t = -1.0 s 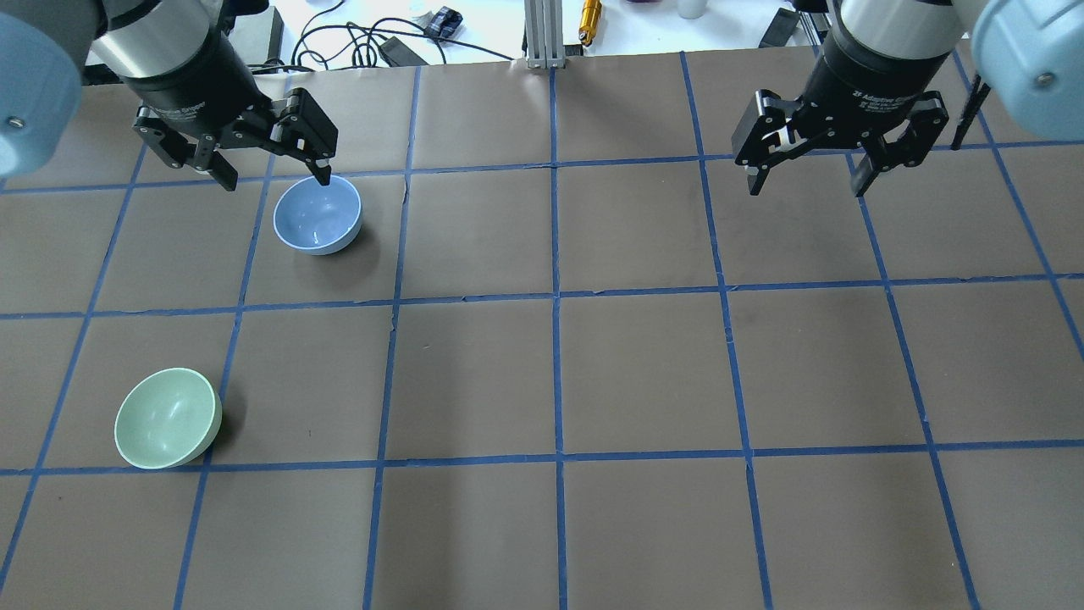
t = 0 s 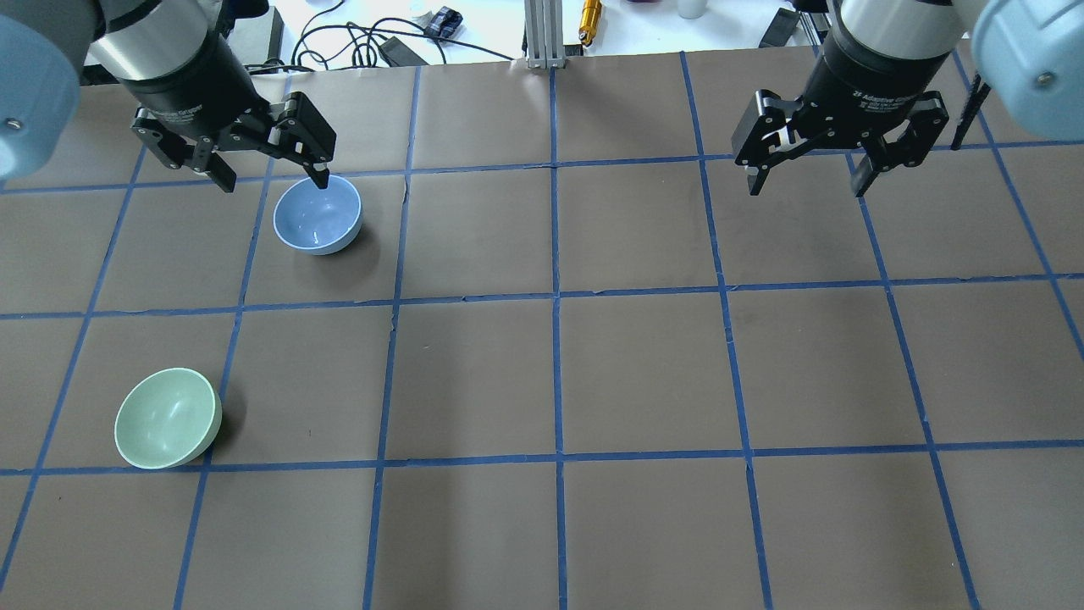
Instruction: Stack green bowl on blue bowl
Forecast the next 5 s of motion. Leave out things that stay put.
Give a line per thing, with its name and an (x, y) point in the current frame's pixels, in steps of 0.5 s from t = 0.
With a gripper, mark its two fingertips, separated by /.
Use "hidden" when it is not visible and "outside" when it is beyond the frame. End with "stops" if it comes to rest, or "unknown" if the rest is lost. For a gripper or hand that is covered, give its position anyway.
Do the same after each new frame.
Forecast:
green bowl: (168, 419) (168, 419) (168, 419) (168, 419) (168, 419) (168, 419) (168, 419) (163, 396) (180, 334) (219, 259) (267, 204)
robot's left gripper: (238, 185)/(324, 181) (211, 201)/(291, 201) (160, 258)/(231, 257) (107, 329)/(173, 321) (95, 388)/(155, 380) (101, 414)/(160, 406) (115, 425)/(155, 423) (131, 415)/(133, 415) (130, 344)/(133, 344) (187, 249)/(190, 248) (230, 191)/(232, 190)

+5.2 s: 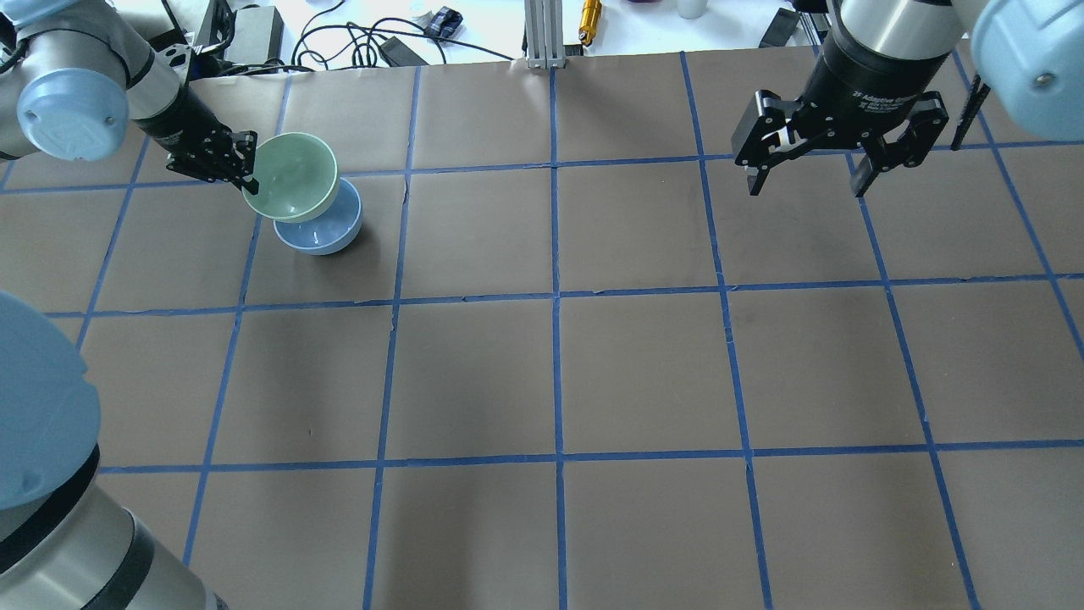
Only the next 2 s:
green bowl: (290, 178) (299, 192) (304, 199) (308, 205) (310, 207)
robot's left gripper: (251, 190)/(254, 190) (262, 203)/(265, 202) (250, 193)/(279, 188) (251, 165)/(308, 159) (248, 159)/(329, 155)

